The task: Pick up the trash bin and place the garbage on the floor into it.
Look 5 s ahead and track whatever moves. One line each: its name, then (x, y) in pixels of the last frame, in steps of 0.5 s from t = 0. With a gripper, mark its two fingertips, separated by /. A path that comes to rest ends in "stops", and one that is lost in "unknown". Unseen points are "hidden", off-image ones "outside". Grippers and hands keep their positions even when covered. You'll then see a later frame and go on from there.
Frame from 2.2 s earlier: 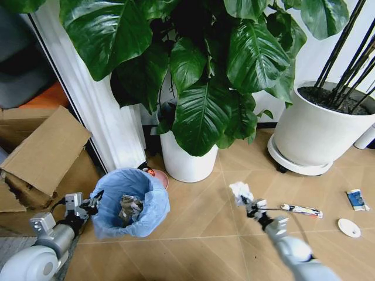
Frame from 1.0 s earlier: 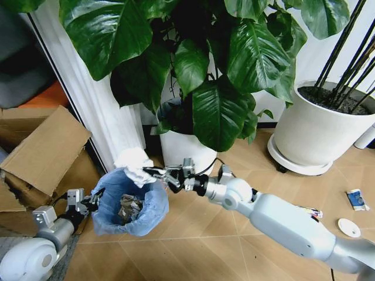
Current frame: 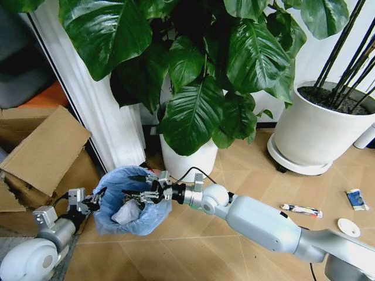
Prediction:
toothpaste tube: (302, 210) (302, 210) (302, 210) (302, 210) (295, 210) (272, 211) (243, 212) (226, 212) (223, 212) stops
white round lid: (349, 228) (349, 228) (349, 228) (349, 228) (342, 228) (318, 229) (287, 230) (268, 230) (265, 231) stops
flattened blue paper cup: (357, 200) (357, 200) (357, 200) (357, 200) (351, 200) (329, 201) (301, 201) (285, 202) (283, 202) stops
crumpled red wrapper: hidden hidden hidden hidden hidden (363, 238) (335, 240) (316, 241) (313, 242) stops
robot's right gripper: (130, 179)/(126, 192) (160, 168)/(152, 187) (237, 176)/(222, 186) (299, 196)/(277, 198) (297, 204)/(276, 203) (295, 205)/(275, 204) (294, 205)/(274, 205) (291, 206)/(271, 209) (269, 204)/(259, 218) (251, 205)/(244, 220) (240, 200)/(234, 215)

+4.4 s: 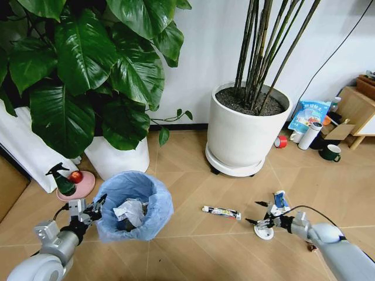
trash bin with blue liner: (134, 205) (132, 203) (130, 201) (130, 200) (131, 199) (131, 199) (133, 200) (134, 200) (140, 203) (145, 206) (151, 208)
crumpled white tissue: (129, 211) (127, 209) (125, 207) (126, 207) (126, 206) (127, 206) (128, 206) (129, 207) (135, 209) (140, 212) (145, 214)
toothpaste tube: (221, 212) (221, 212) (221, 212) (221, 212) (221, 212) (222, 208) (224, 201) (226, 194) (198, 188) (171, 181) (144, 174)
robot's left gripper: (105, 196)/(106, 196) (103, 195)/(103, 195) (101, 192)/(101, 192) (102, 191)/(102, 191) (101, 190)/(101, 190) (101, 190)/(101, 190) (101, 189)/(101, 189) (106, 190)/(106, 190) (117, 192)/(117, 192) (125, 194)/(125, 194) (124, 194)/(125, 194)
robot's right gripper: (256, 203)/(248, 218) (241, 201)/(235, 216) (234, 202)/(230, 218) (232, 207)/(229, 223) (226, 206)/(221, 220) (224, 210)/(219, 218) (222, 215)/(221, 216) (227, 198)/(227, 198) (214, 168)/(213, 168) (173, 158)/(173, 158) (147, 178)/(147, 178)

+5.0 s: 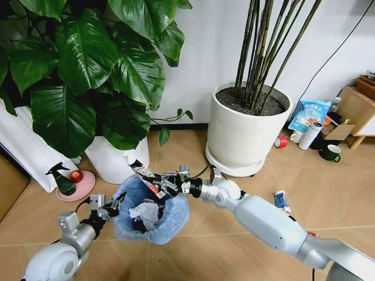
trash bin with blue liner: (151, 208) (150, 207) (149, 206) (148, 205) (147, 204) stops
crumpled white tissue: (145, 214) (144, 214) (143, 214) (141, 212) (140, 211) (140, 212) stops
toothpaste tube: (144, 174) (144, 194) (145, 213) (144, 215) (143, 214) (143, 215) (141, 217) stops
white round lid: hidden hidden (264, 230) (264, 230) (264, 230) (264, 230) (264, 230) (264, 230) (264, 230) (264, 230) (263, 221)
robot's left gripper: (124, 194)/(125, 194) (123, 194)/(124, 194) (122, 193)/(122, 193) (121, 192)/(122, 192) (120, 191)/(120, 191) (119, 192)/(119, 192) (118, 193)/(118, 193) stops
robot's right gripper: (147, 178)/(147, 178) (148, 177)/(146, 184) (170, 165)/(166, 183) (239, 173)/(226, 183) (269, 212)/(253, 218) (269, 233)/(253, 239) (270, 236)/(255, 242) (266, 232)/(251, 238) (260, 230)/(251, 234) (258, 235)/(257, 236) (258, 232)/(258, 232)

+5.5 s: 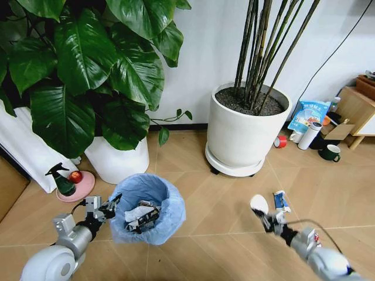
trash bin with blue liner: (148, 209) (150, 208) (152, 207) (152, 206) (151, 204) (150, 202) stops
crumpled white tissue: (140, 216) (142, 215) (145, 213) (145, 212) (144, 210) (143, 209) stops
toothpaste tube: (143, 221) (145, 219) (147, 218) (148, 216) (147, 215) (146, 214) stops
white round lid: (259, 205) (215, 193) (170, 181) (154, 182) (156, 192) (158, 196) (157, 194) (157, 192) stops
flattened blue paper cup: (281, 201) (281, 201) (281, 201) (281, 201) (281, 201) (281, 201) (281, 201) (281, 201) (281, 201) (273, 202) (258, 202)
crumpled red wrapper: (312, 241) (312, 241) (312, 241) hidden hidden hidden hidden (312, 241) (311, 241) (302, 241) (285, 242)
robot's left gripper: (120, 196)/(120, 196) (127, 194)/(127, 194) (129, 193)/(129, 193) (128, 191)/(128, 191) (126, 189)/(126, 189) stops
robot's right gripper: (253, 211)/(253, 211) (205, 164)/(205, 164) (164, 176)/(164, 176) (148, 190)/(147, 193) (164, 175)/(160, 188) (188, 169)/(183, 187) (240, 163)/(229, 173) (286, 189)/(269, 195) (291, 206)/(273, 208) (288, 209)/(270, 211) (289, 208)/(271, 210)

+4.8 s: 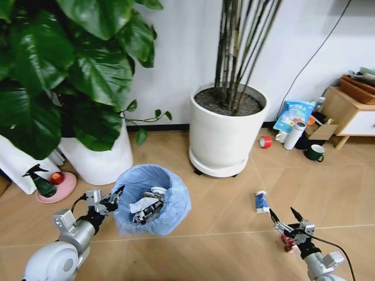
flattened blue paper cup: (261, 202) (253, 202) (244, 202) (244, 202) (244, 202) (244, 201) (246, 199) (254, 188) (224, 174) (202, 166) (173, 164)
crumpled red wrapper: (289, 242) (279, 242) (269, 242) hidden hidden hidden hidden (269, 242) stops
robot's right gripper: (289, 208)/(271, 210) (282, 208)/(265, 210) (263, 201)/(246, 202) (251, 200)/(234, 197) (252, 201)/(236, 198) (249, 203)/(243, 202) (245, 203)/(245, 203) (259, 192)/(259, 192) (236, 179)/(236, 179) (213, 170)/(213, 170) (182, 165)/(182, 166)

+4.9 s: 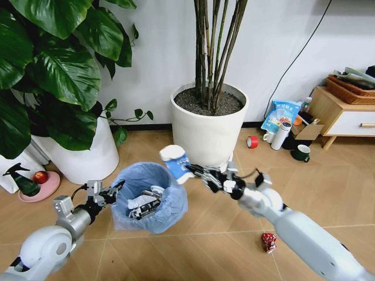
flattened blue paper cup: (178, 164) (155, 167) (153, 176) (152, 185) (151, 189) stops
crumpled red wrapper: (269, 242) (269, 242) (269, 242) (269, 242) (269, 242) (269, 242) (269, 242) (269, 242) (269, 242) (269, 240) (270, 232)
robot's right gripper: (187, 167)/(187, 167) (166, 169)/(166, 169) (160, 172)/(160, 173) (166, 165)/(163, 174) (247, 169)/(231, 171) (291, 229)/(270, 229) (289, 244)/(269, 243) (281, 243)/(262, 242) (271, 240)/(260, 240) (267, 240)/(265, 240) (270, 238)/(268, 238)

